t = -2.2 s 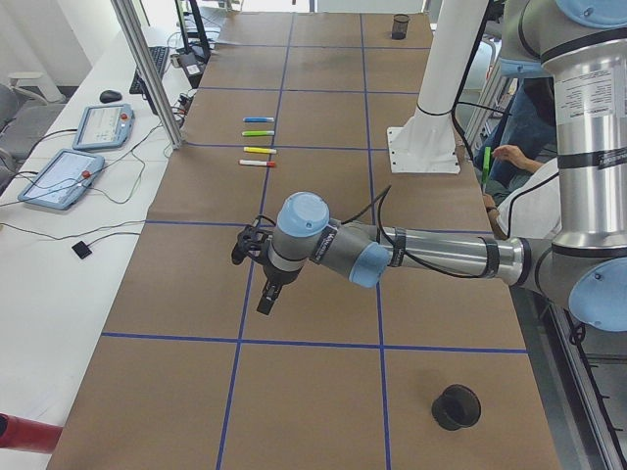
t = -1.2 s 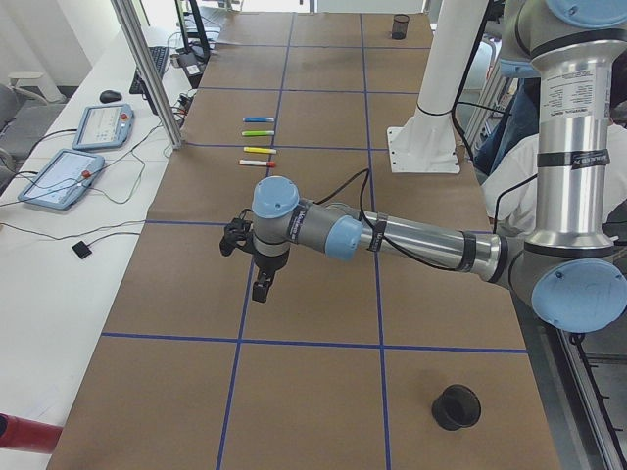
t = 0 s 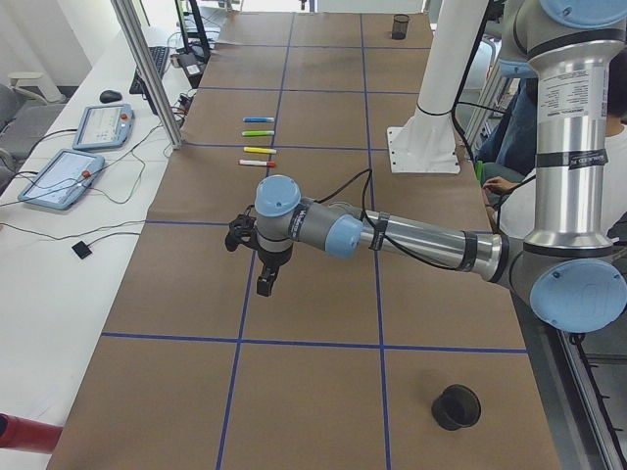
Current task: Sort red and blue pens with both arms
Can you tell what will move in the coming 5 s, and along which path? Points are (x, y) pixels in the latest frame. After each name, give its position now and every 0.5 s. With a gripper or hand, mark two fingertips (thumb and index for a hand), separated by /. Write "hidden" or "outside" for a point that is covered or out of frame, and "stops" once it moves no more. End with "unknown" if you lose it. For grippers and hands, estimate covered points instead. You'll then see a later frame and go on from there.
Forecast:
human hand on the right: (490, 181)/(483, 185) (490, 180)/(483, 184) (491, 178)/(483, 183) outside outside outside outside (491, 179)/(482, 184) (493, 189)/(483, 191) (496, 200)/(484, 199) (496, 200)/(486, 201)
robot's left gripper: (266, 292)/(279, 263) (266, 292)/(279, 263) (265, 291)/(278, 262) (263, 285)/(277, 257) (258, 255)/(272, 231) (254, 213)/(266, 192) (262, 184)/(269, 166) (256, 163)/(261, 150) (254, 162)/(259, 150) (248, 164)/(253, 154) (246, 167)/(250, 158)
robot's right gripper: (304, 13)/(301, 4) (306, 21)/(303, 13) (303, 25)/(301, 16) (303, 25)/(301, 17) (304, 27)/(302, 19) (304, 28)/(302, 20) (304, 29)/(302, 21) (305, 31)/(303, 22) (306, 32)/(303, 24) stops

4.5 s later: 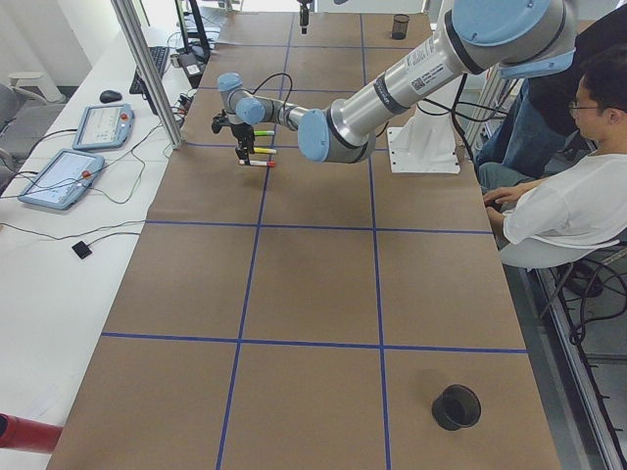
red and white pen: (258, 164) (258, 164) (258, 164) (258, 164) (257, 160) (256, 157) (256, 145) (265, 155) (271, 168) (277, 182) (284, 217)
human hand on the right: (496, 201)/(484, 200) (496, 200)/(486, 201) (497, 199)/(487, 202) (498, 199)/(489, 203) (494, 188)/(485, 193) (491, 178)/(481, 183) (491, 178)/(481, 183) (491, 178)/(481, 183) outside outside outside
robot's left gripper: (248, 164)/(253, 154) (246, 167)/(250, 158) (249, 167)/(252, 160) (250, 164)/(251, 162) (250, 165)/(251, 162) (248, 159)/(249, 156) (248, 146)/(249, 144) (256, 155)/(257, 153) (263, 168)/(263, 165) (268, 182)/(269, 178) (273, 217)/(274, 212)
robot's right gripper: (305, 36)/(303, 28) (305, 36)/(303, 28) (305, 36)/(303, 28) (306, 36)/(304, 29) (306, 36)/(304, 28) (305, 35)/(304, 28) (304, 36)/(303, 28) (300, 36)/(299, 29) (294, 45)/(293, 37) (289, 63)/(289, 54) (281, 73)/(282, 63)

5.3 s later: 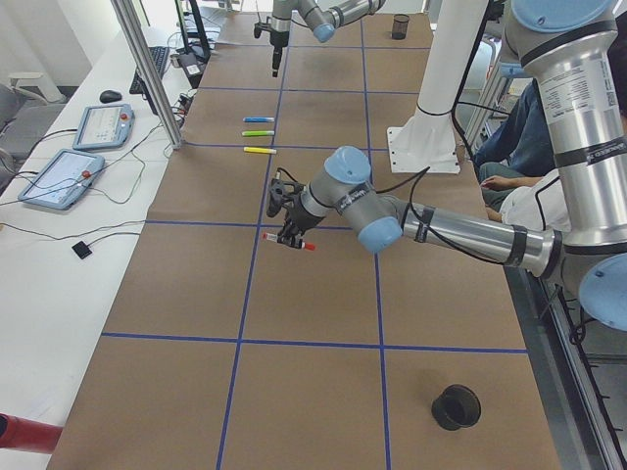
red and white pen: (289, 242) (319, 291) (349, 340) (390, 371) (440, 388) (457, 399) (454, 405) stops
robot's left gripper: (280, 248)/(281, 243) (298, 314)/(298, 308) (344, 356)/(343, 349) (410, 390)/(409, 383) (453, 396)/(451, 390) (451, 396)/(449, 390) (448, 406)/(442, 375) (381, 390)/(380, 347) (306, 351)/(307, 307) (244, 292)/(247, 253) (236, 261)/(237, 225)
robot's right gripper: (274, 79)/(276, 71) (269, 86)/(272, 78) (268, 88)/(271, 80) (268, 88)/(271, 80) (267, 89)/(271, 80) (267, 89)/(271, 81) (267, 89)/(271, 81) (261, 94)/(266, 85) (258, 103)/(263, 95) (260, 111)/(264, 102) (261, 117)/(263, 109)

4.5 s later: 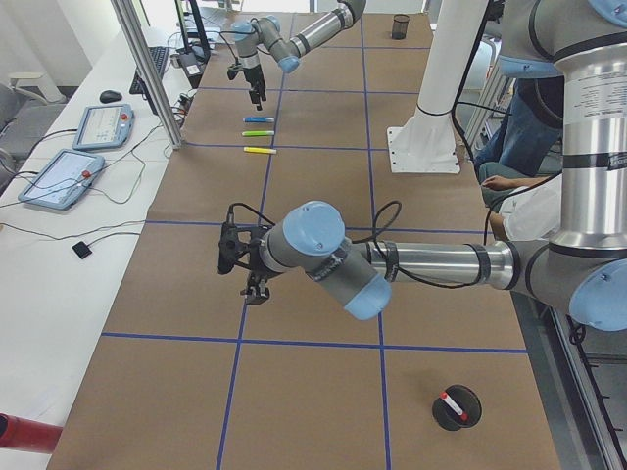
blue pen: (259, 119) (259, 119) (259, 119) (259, 119) (259, 119) (259, 119) (257, 117) (249, 106) (253, 89) (265, 68) (276, 49)
human hand on the right: (491, 178)/(481, 183) (491, 178)/(482, 183) (491, 178)/(482, 183) (491, 178)/(482, 183) (491, 178)/(482, 183) outside outside (500, 107)/(493, 109) (494, 100)/(487, 103) (486, 88)/(477, 95) (478, 78)/(469, 87)
robot's left gripper: (243, 290)/(246, 251) (236, 261)/(237, 225) stops
robot's right gripper: (260, 111)/(264, 103) (261, 118)/(263, 109) (262, 120)/(263, 113) (261, 121)/(262, 115) (262, 123)/(263, 117) (263, 122)/(263, 119) (263, 122)/(263, 120) (252, 110)/(253, 109) (251, 88)/(252, 87) (268, 68)/(268, 67) (281, 54)/(281, 53)

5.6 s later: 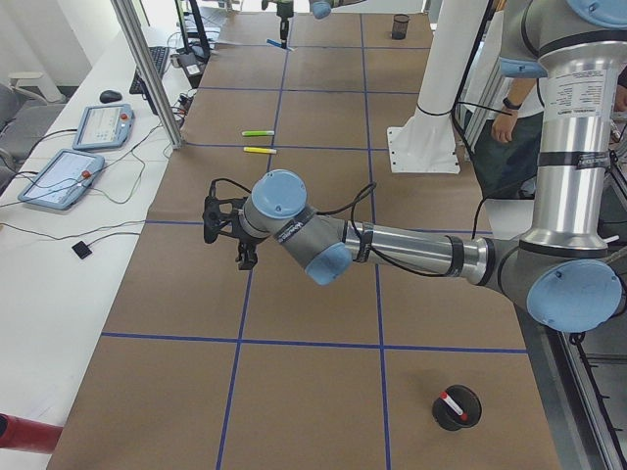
blue pen: (280, 45) (292, 34) (304, 24) (315, 13) (330, 9) (344, 7) (360, 9) (375, 11) (382, 11) (384, 10) (387, 10)
robot's right gripper: (286, 48)/(287, 47) (294, 36)/(295, 35) (305, 25)/(306, 24) (319, 18)/(319, 17) (333, 13)/(333, 12) (348, 13)/(348, 12) (365, 13)/(365, 12) (381, 17)/(380, 16) (387, 18)/(386, 17) (387, 17)/(386, 16) (392, 17)/(392, 16)

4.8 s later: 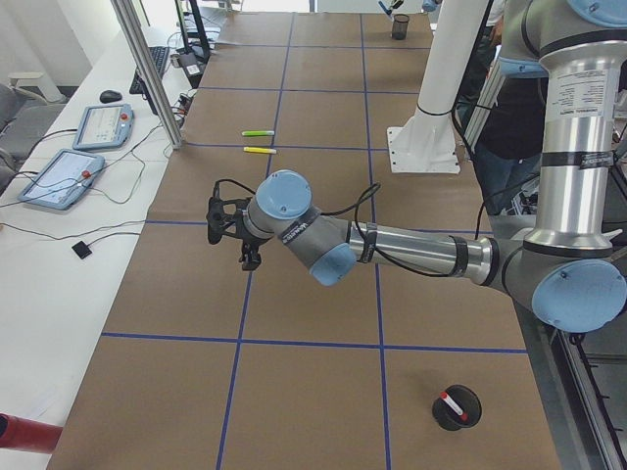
blue pen: (385, 10) (390, 10) (394, 9) (396, 9) (397, 12) (397, 19) (399, 25) stops
robot's left gripper: (242, 260)/(242, 224) (244, 261)/(244, 225) (248, 260)/(247, 224) (249, 258)/(247, 223) (248, 258)/(247, 222) (248, 257)/(247, 221) (249, 255)/(247, 219) (250, 254)/(248, 219) (255, 257)/(253, 222) (261, 260)/(261, 227) (263, 275)/(266, 244)
robot's right gripper: (389, 17)/(389, 16) (394, 17)/(394, 15) (392, 12)/(392, 10) (398, 13)/(398, 11) (399, 14)/(400, 13) (398, 16)/(399, 11) (394, 14)/(396, 5) outside outside outside (288, 3)/outside

